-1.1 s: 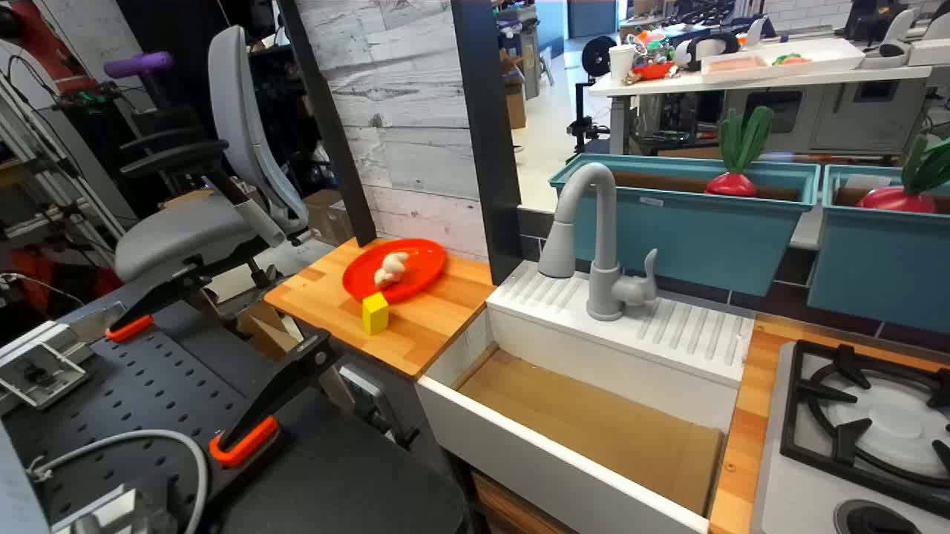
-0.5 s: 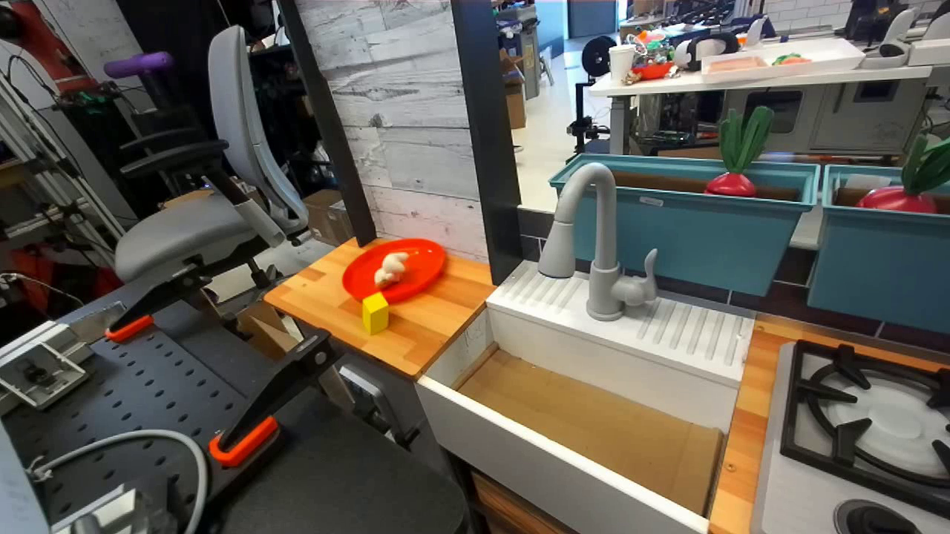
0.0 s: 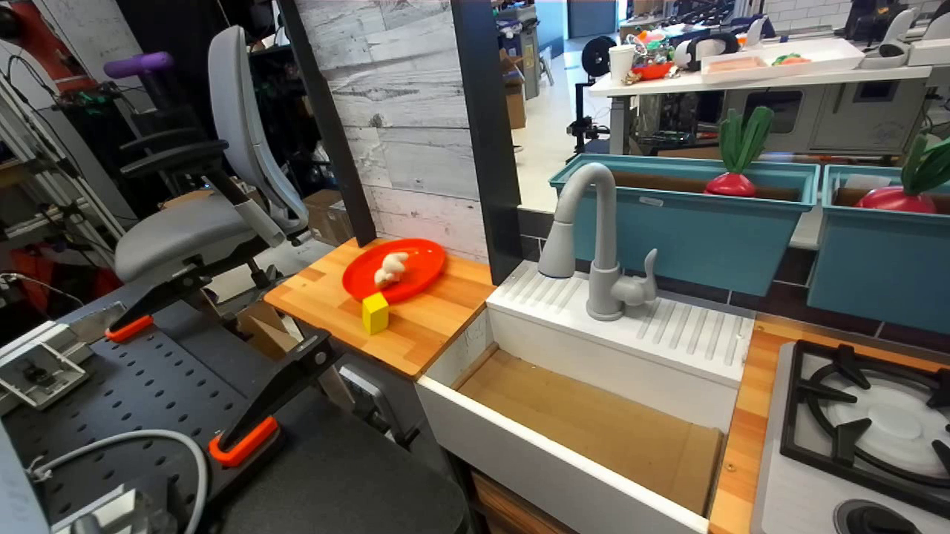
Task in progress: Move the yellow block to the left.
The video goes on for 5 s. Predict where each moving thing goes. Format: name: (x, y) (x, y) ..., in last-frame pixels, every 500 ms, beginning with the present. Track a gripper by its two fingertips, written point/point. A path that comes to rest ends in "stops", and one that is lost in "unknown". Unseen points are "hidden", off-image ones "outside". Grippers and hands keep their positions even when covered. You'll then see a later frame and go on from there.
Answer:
gripper: outside (183, 58)/(105, 71) (253, 200)/(172, 203) (277, 243)/(197, 245) (277, 245)/(198, 247) (277, 245)/(197, 247) (279, 245)/(199, 247) (345, 252)/(268, 263) (386, 272)/(319, 284) (403, 309)/(344, 320) (405, 315)/(362, 324)

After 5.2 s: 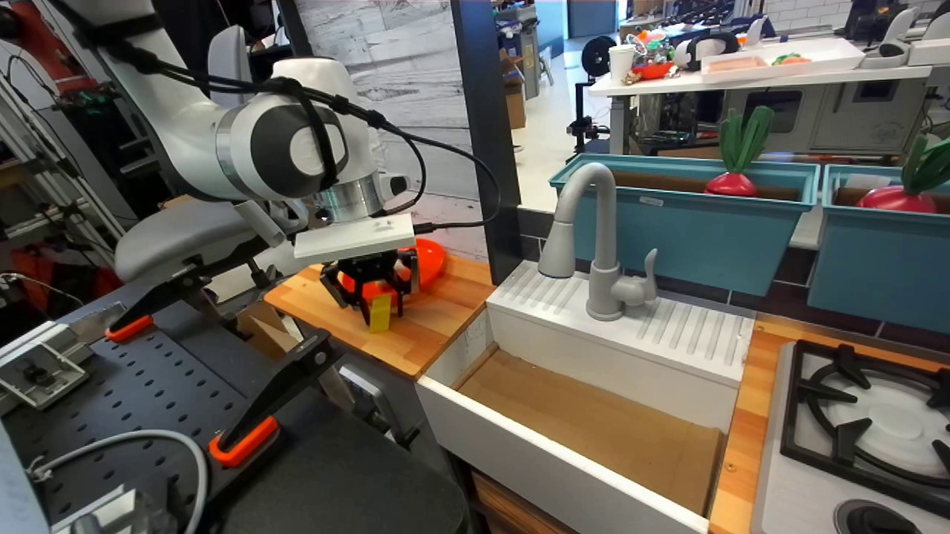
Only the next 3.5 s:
yellow block: (378, 313) (360, 294) (342, 276) (322, 256) (294, 237) (301, 250) (309, 262) (312, 270)
gripper: (402, 314)/(371, 321) (395, 316)/(375, 320) (372, 311)/(351, 316) (343, 259)/(323, 264) (306, 238)/(287, 243) (317, 252)/(299, 256) (329, 272)/(308, 275) (341, 261)/(296, 266)

